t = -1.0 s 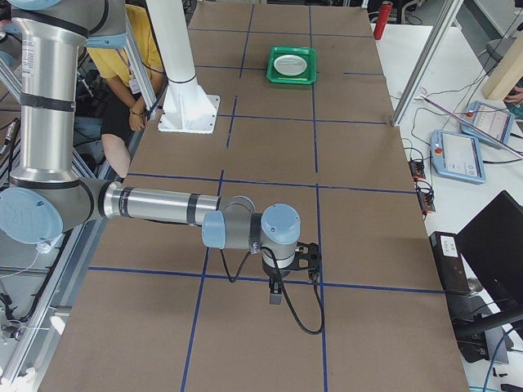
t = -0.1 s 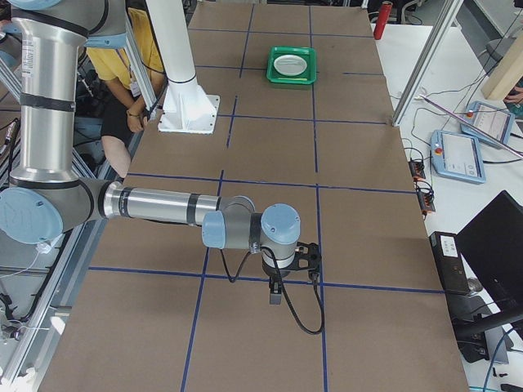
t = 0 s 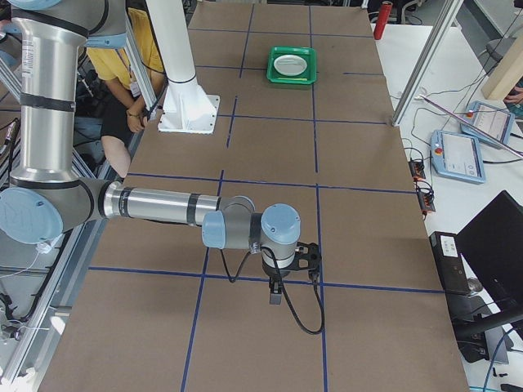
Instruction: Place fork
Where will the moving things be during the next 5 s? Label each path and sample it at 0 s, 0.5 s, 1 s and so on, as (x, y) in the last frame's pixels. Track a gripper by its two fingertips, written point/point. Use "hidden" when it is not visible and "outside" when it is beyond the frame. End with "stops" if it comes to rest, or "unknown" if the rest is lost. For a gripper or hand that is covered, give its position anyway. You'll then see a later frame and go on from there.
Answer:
right gripper: outside outside outside (297, 39)/(297, 37) (295, 50)/(295, 47) (292, 60)/(292, 58) (291, 65)/(291, 63) (292, 64)/(292, 63) (293, 62)/(293, 60) (295, 59)/(295, 57) (294, 56)/(294, 54)

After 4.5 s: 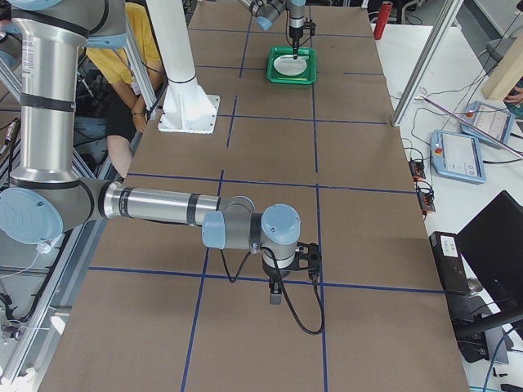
right gripper: (295, 59)/(295, 57) (294, 56)/(294, 54) (292, 52)/(292, 51) (292, 53)/(292, 51) (293, 54)/(293, 52) (293, 55)/(293, 53) (294, 55)/(294, 53) (299, 49)/(299, 46) (304, 28)/(304, 25) (308, 13)/(308, 11) outside

